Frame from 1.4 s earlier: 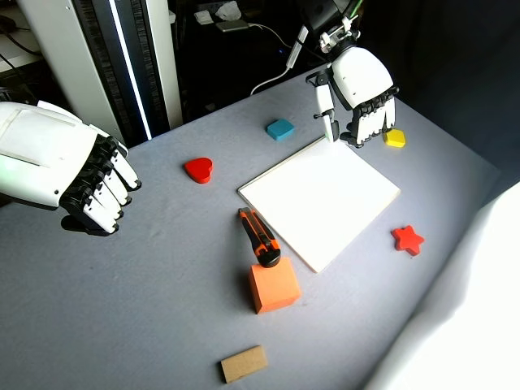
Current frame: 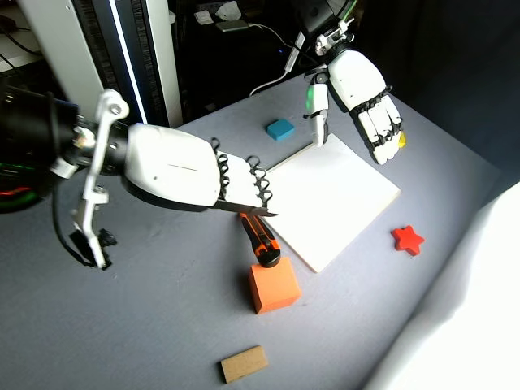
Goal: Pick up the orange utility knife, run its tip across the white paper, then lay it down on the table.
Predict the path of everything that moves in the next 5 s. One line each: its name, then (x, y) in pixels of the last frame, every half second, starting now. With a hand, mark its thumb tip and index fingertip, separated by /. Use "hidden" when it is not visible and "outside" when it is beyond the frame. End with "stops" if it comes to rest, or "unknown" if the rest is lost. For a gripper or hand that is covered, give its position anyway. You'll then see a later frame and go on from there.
orange and black utility knife: (260, 237) (260, 237) (260, 237) (260, 237) (260, 237) (260, 237) (259, 233) (262, 222) (272, 214) (283, 209) (295, 204)
orange cube: (275, 285) (275, 285) (275, 285) (275, 285) (275, 285) (275, 285) (256, 287) (236, 293) (232, 297) stops
left robot hand: (219, 178)/(265, 176) (231, 192)/(275, 193) (243, 207)/(285, 209) (251, 218)/(293, 221) (251, 224)/(296, 226) (251, 227)/(297, 229) (252, 225)/(281, 232) (258, 213)/(275, 225) (267, 205)/(284, 216) (278, 203)/(295, 210) (288, 200)/(306, 204)
right robot hand: (319, 145)/(380, 163) (317, 146)/(377, 163) (316, 147)/(374, 164) (313, 147)/(371, 166) (313, 149)/(371, 167) stops

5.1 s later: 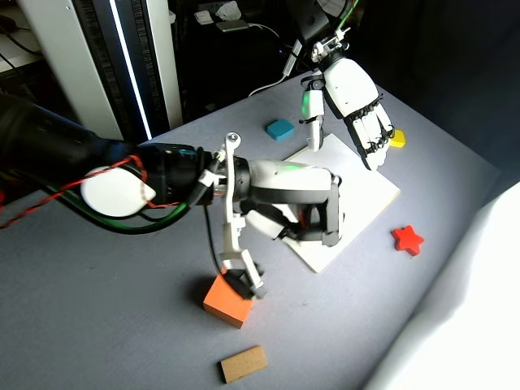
orange and black utility knife: (297, 203) (303, 181) (298, 170) (297, 166) hidden hidden (241, 217) (219, 227) (212, 240) (197, 246) (200, 246)
left robot hand: (290, 199)/(308, 202) (291, 182)/(311, 179) (286, 172)/(306, 168) (283, 175)/(300, 174) (275, 191)/(289, 197) (267, 207)/(278, 221) (255, 207)/(265, 225) (231, 208)/(240, 225) (222, 212)/(257, 227) (180, 186)/(234, 228) (130, 164)/(162, 224)
right robot hand: (316, 151)/(371, 170) (316, 151)/(372, 171) (318, 153)/(373, 171) (318, 154)/(375, 172) (318, 154)/(375, 172) (318, 155)/(375, 173) (318, 154)/(373, 172) (317, 154)/(371, 171) (317, 154)/(371, 171) (309, 152)/(364, 172) (299, 149)/(343, 171)

